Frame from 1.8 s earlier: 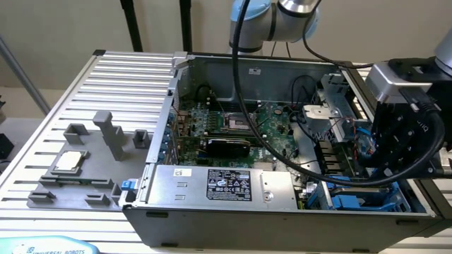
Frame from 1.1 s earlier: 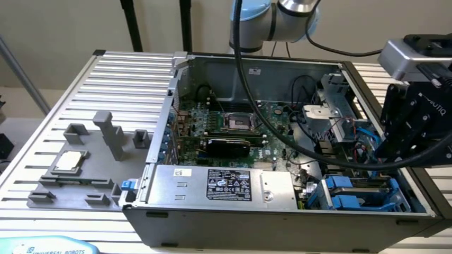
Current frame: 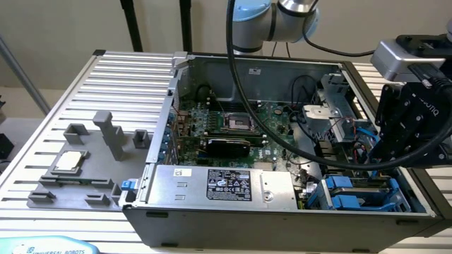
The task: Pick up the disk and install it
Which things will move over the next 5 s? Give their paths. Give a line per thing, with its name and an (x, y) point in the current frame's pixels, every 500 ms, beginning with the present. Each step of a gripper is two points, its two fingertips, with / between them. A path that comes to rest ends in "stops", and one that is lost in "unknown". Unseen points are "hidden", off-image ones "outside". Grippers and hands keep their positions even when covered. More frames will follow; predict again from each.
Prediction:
gripper: (376, 156)/(383, 168) (373, 158)/(380, 170) (371, 159)/(378, 171) (370, 159)/(377, 170) (370, 159)/(376, 170) (371, 161)/(374, 168) (370, 162)/(374, 168) (370, 163)/(372, 166) (365, 163)/(367, 167) (364, 166)/(365, 169) (364, 168)/(365, 171)

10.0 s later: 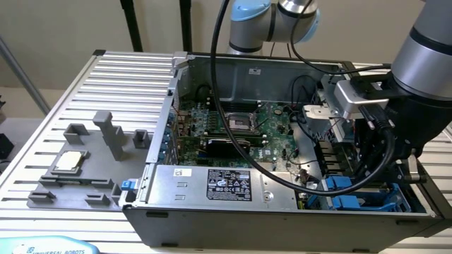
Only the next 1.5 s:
gripper: (361, 175)/(362, 179) (359, 174)/(363, 181) (358, 170)/(364, 181) (357, 166)/(363, 177)

